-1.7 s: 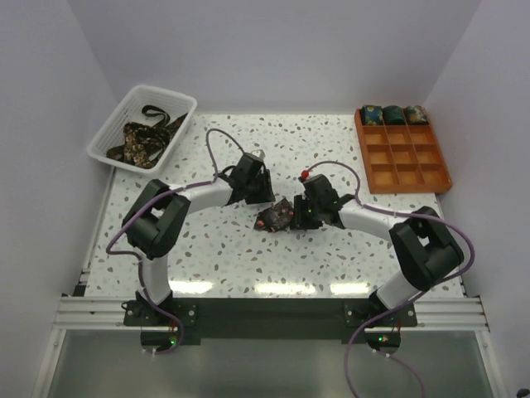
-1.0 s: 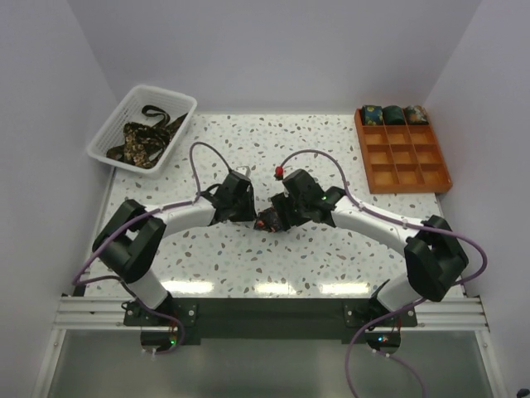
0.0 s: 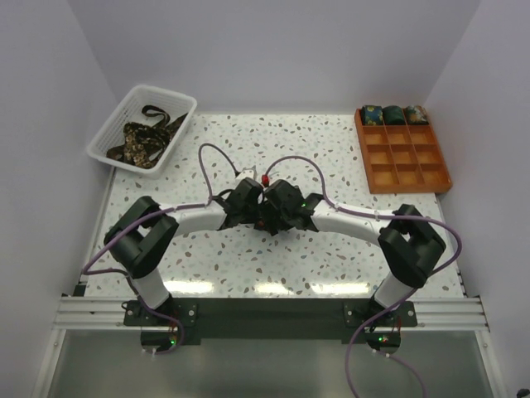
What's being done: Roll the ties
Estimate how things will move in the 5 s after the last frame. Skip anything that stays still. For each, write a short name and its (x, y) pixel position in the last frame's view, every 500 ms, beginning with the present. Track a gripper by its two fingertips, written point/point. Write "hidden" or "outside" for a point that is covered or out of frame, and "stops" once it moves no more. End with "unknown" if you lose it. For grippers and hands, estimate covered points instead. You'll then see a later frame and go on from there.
robot's left gripper: (256, 217)/(258, 217) (252, 221)/(256, 220) (252, 228)/(258, 227) (264, 184)/(269, 183) (273, 196)/(278, 195) (279, 202)/(283, 201) (260, 175)/(268, 173) (273, 208)/(283, 207) (273, 216)/(278, 216) (268, 221)/(272, 221) (261, 225)/(264, 224)
robot's right gripper: (273, 226)/(295, 214) (272, 223)/(293, 213) (274, 222)/(294, 214) (296, 229)/(301, 229) (288, 229)/(288, 229) (286, 226)/(286, 226) (298, 218)/(308, 218) (297, 204)/(309, 204) (294, 207)/(305, 206) (294, 207)/(305, 207) (289, 208)/(300, 208)

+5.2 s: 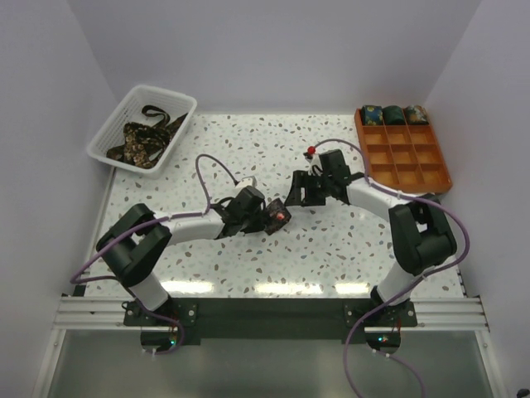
robot's left gripper: (261, 225)/(264, 224) (260, 225)/(264, 225) (261, 225)/(264, 224) (260, 226)/(264, 225) (251, 224)/(257, 222) (248, 227)/(255, 225) (255, 221)/(259, 220) (259, 222)/(260, 222) (261, 222)/(261, 222) (253, 225)/(260, 223) (252, 224)/(259, 221)
robot's right gripper: (285, 204)/(300, 204) (278, 206)/(293, 206) (269, 217)/(282, 217) (271, 216)/(275, 216) (273, 218)/(278, 216) (275, 218)/(280, 216) (273, 218)/(279, 216) (274, 215)/(280, 215) (276, 213)/(281, 213) stops

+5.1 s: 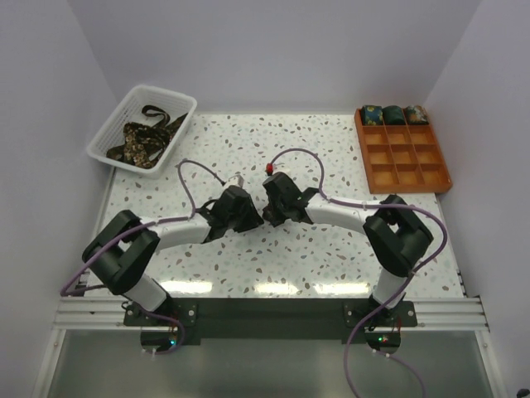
dark floral rolled tie: (275, 213) (278, 212) (279, 211) (279, 210) (279, 209) (278, 211) (277, 212) (277, 212) (277, 212) (313, 189) (366, 168)
robot's left gripper: (256, 223)/(263, 221) (263, 216)/(270, 214) (269, 213)/(269, 213) (270, 213)/(270, 213) (268, 214)/(268, 214) (267, 216)/(268, 216) (267, 216)/(267, 216) (267, 216)/(267, 215) (260, 216)/(266, 214) (200, 179)/(226, 173) (173, 192)/(203, 191)
robot's right gripper: (277, 212)/(284, 210) (276, 213)/(283, 211) (275, 212)/(282, 211) (272, 210)/(293, 208) (272, 207)/(291, 209) (268, 206)/(286, 209) (269, 205)/(286, 208) (270, 214)/(284, 215) (277, 214)/(283, 213) (312, 187)/(318, 186) (369, 165)/(375, 166)

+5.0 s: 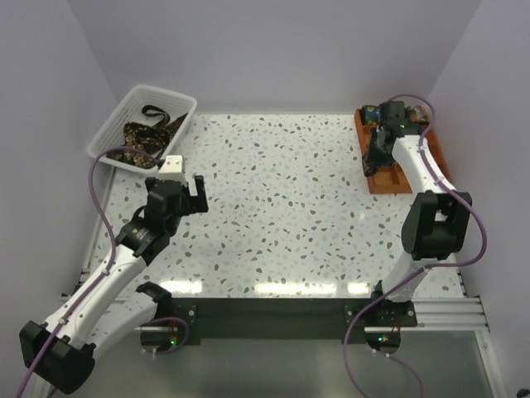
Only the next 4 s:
dark floral rolled tie: (370, 166) (378, 169) (383, 172) stops
robot's left gripper: (173, 193)/(203, 192) (173, 194)/(203, 194) (175, 195)/(205, 196) (175, 195)/(205, 196) (175, 195)/(205, 196) (173, 194)/(203, 194) (169, 193)/(200, 192) (158, 190)/(190, 187) (111, 196)/(145, 184)
robot's right gripper: (370, 164)/(376, 165) (378, 168)/(384, 169) (385, 176)/(391, 176) (383, 179)/(389, 179) (377, 175)/(394, 177) (384, 160)/(402, 163) (382, 169)/(389, 170) (393, 146)/(421, 155) (414, 192)/(452, 202)

